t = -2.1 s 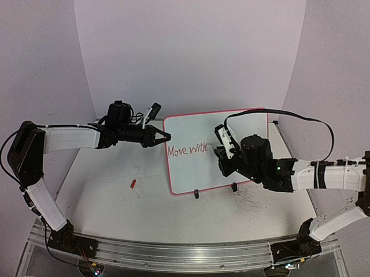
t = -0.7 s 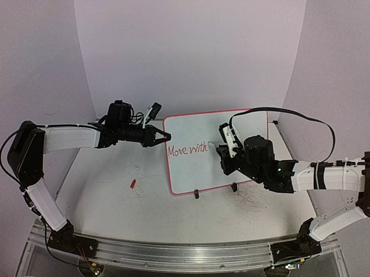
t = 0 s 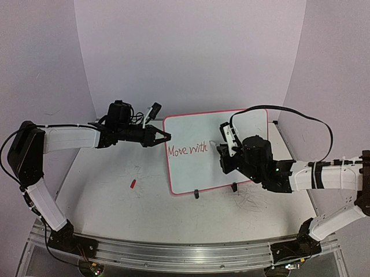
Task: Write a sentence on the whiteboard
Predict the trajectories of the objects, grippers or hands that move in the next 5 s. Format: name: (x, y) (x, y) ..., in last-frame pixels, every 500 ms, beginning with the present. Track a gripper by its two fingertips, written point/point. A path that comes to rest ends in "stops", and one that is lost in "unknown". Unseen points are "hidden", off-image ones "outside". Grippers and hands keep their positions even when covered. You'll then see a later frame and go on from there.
white marker with red tip: (220, 148) (223, 148) (223, 152) (223, 152) (222, 153) (221, 154) (221, 156) (222, 156) (228, 155) (226, 153) (225, 152)
right gripper: (217, 148)/(220, 144) (220, 148)/(224, 145) (220, 151)/(223, 148) (220, 151)/(223, 148) (219, 152)/(222, 149) (217, 153)/(221, 150) (217, 154)/(221, 151) (219, 155)/(222, 152) (225, 155)/(228, 151) (224, 152)/(227, 149) (222, 152)/(225, 149)

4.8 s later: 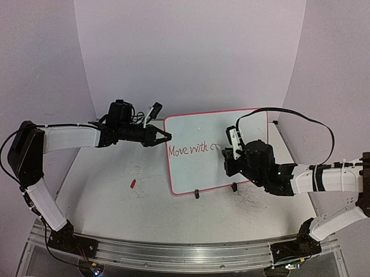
white marker with red tip: (225, 152) (225, 154) (225, 155) (226, 156) (227, 155) (225, 153) (227, 151) (232, 150) (231, 150) (230, 152) (230, 155)

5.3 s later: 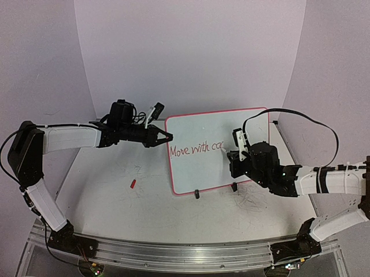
white marker with red tip: (231, 156) (231, 152) (232, 151) (233, 152) (233, 154) (233, 154) (236, 151) stops
right gripper: (227, 154)/(230, 151) (228, 152)/(231, 149) (229, 150)/(232, 147) (230, 151)/(233, 148) (230, 153)/(233, 150) (230, 153)/(233, 150) (232, 150)/(235, 147) stops

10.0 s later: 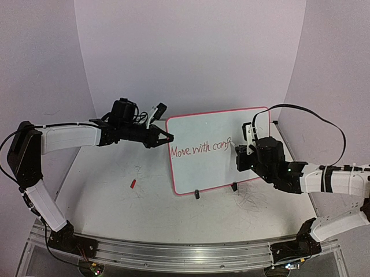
white marker with red tip: (239, 149) (239, 151) (242, 151) (246, 147) (246, 148) (245, 149) (245, 150) (245, 150) (243, 150) (242, 149) (242, 152)
right gripper: (235, 148)/(239, 145) (235, 150)/(239, 147) (238, 149)/(242, 147) (242, 145)/(246, 143) (243, 147)/(246, 144) (242, 148)/(245, 145) (242, 149)/(245, 146) (241, 149)/(245, 146) (240, 148)/(243, 146) (238, 148)/(242, 145) (238, 151)/(242, 148)

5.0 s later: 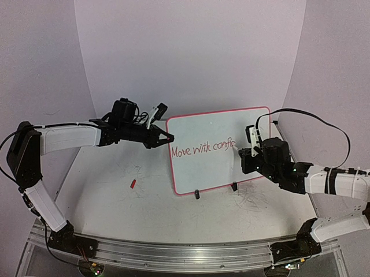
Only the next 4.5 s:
white marker with red tip: (242, 152) (244, 149) (244, 144) (244, 148) stops
right gripper: (238, 151)/(242, 148) (240, 148)/(244, 145) (240, 142)/(244, 140) (241, 147)/(244, 144) stops

